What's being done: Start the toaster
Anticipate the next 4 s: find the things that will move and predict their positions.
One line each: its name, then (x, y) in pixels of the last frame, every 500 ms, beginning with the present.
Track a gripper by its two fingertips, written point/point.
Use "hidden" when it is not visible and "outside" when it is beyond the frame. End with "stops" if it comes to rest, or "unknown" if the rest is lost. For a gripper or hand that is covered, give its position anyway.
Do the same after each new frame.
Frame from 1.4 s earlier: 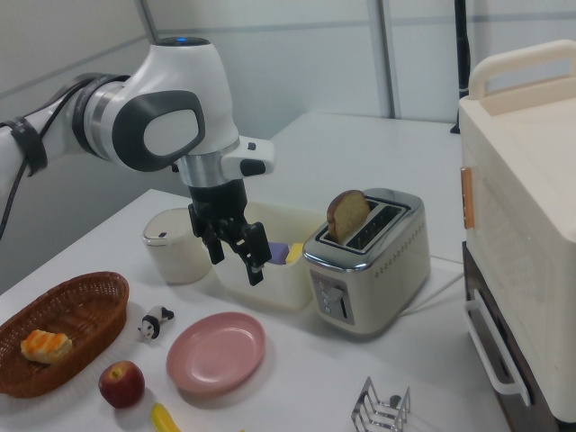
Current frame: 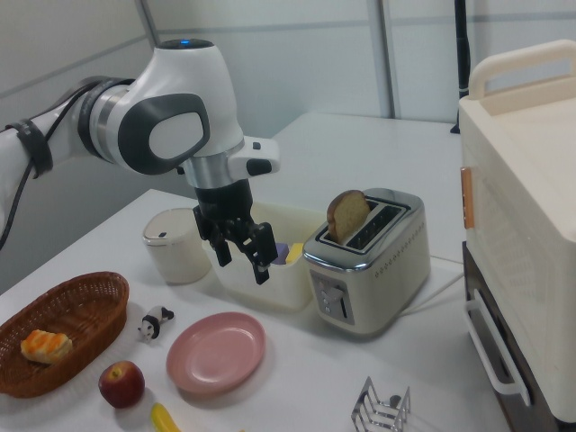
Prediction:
gripper: (263, 281)/(229, 265) (262, 274)/(258, 273) (271, 270)/(270, 270) (304, 284)/(304, 284) (339, 305)/(339, 304) (343, 319)/(343, 319) (343, 320)/(342, 320) (280, 297)/(279, 297) (266, 291)/(235, 282)

